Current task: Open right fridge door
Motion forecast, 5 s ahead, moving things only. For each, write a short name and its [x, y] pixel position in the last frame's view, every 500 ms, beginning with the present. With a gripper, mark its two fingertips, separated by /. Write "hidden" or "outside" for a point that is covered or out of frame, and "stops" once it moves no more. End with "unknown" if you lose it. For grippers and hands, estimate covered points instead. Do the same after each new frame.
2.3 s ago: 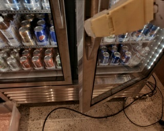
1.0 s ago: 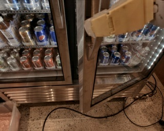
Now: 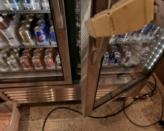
steel-framed glass fridge door: [119, 52] [121, 54] [121, 55] [121, 54] [121, 54] [121, 55] [122, 56] stops
yellow robot gripper: [88, 30]/[90, 27] [87, 28]/[90, 25] [87, 23]/[90, 21] [95, 16]/[97, 15] [93, 20]/[95, 18] [90, 25]/[93, 23] [89, 29]/[91, 26] [88, 29]/[90, 26] [87, 29]/[90, 26] [84, 27]/[87, 24] [87, 26]/[90, 24]

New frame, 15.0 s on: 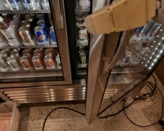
yellow robot gripper: [87, 26]/[90, 24] [87, 26]/[90, 24] [87, 26]/[90, 24] [87, 26]/[90, 24] [87, 26]/[90, 24] [87, 26]/[90, 24] [87, 26]/[90, 24] [86, 25]/[89, 22] [85, 20]/[88, 17] [102, 14]/[105, 11] outside

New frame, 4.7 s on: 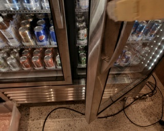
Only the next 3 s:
steel-framed glass fridge door: [122, 55] [124, 57] [130, 61] [142, 90] [149, 98] [153, 95] [156, 92]

